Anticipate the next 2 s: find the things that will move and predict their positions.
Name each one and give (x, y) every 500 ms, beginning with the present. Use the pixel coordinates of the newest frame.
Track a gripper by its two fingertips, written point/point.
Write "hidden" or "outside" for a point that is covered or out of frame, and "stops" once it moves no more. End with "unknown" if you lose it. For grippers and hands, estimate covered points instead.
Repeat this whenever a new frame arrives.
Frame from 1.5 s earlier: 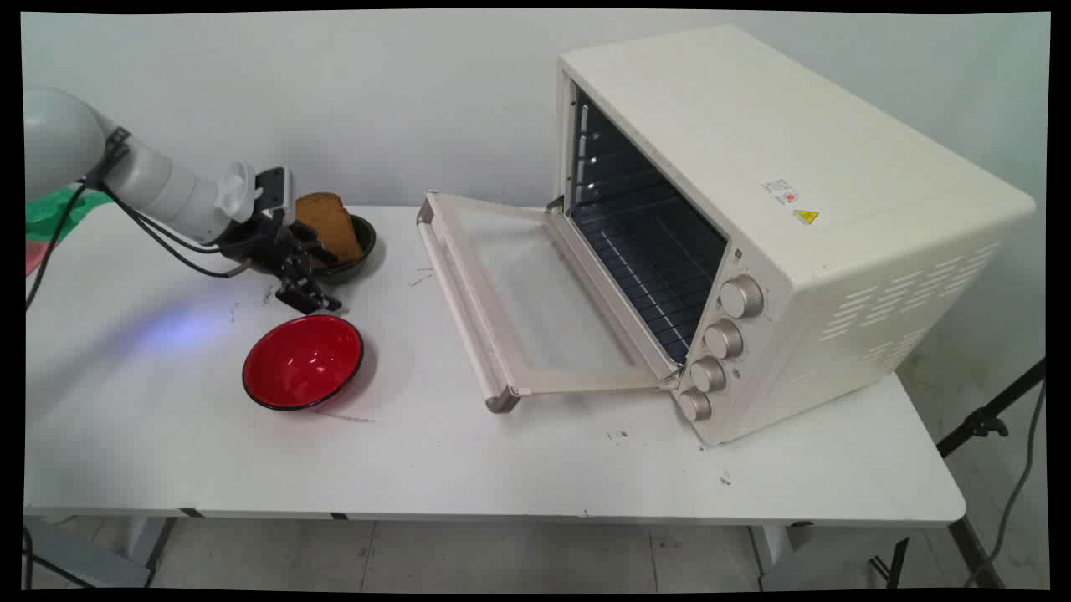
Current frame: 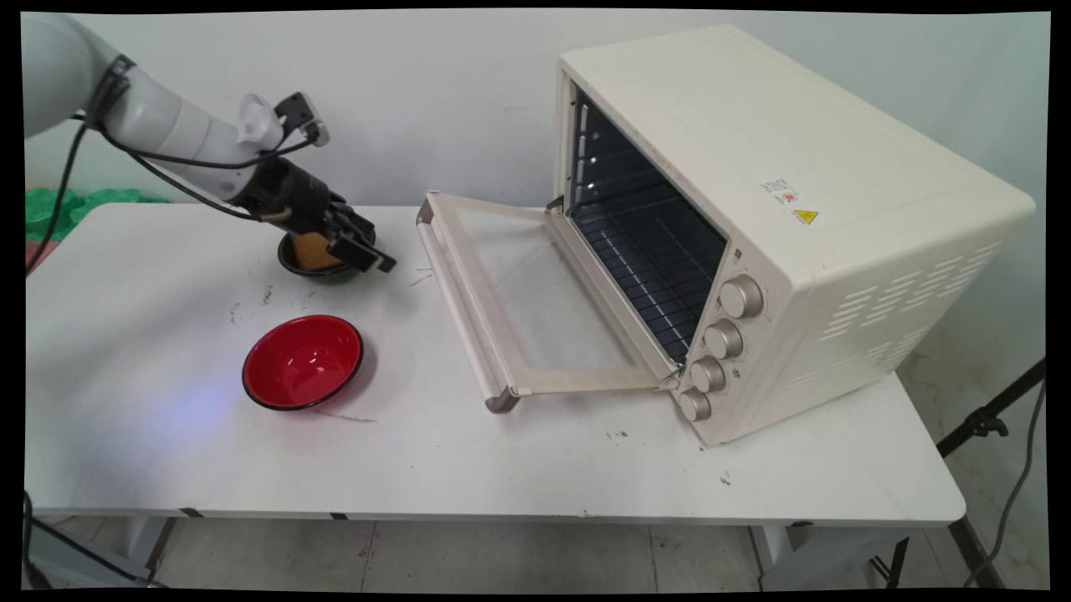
glass oven door with handle: (534, 296) (534, 296) (535, 294) (543, 281) (554, 266)
black robot gripper: (393, 266)/(372, 236) (418, 277)/(411, 261) (444, 286)/(439, 275) (475, 271)/(468, 264) (494, 241)/(487, 236)

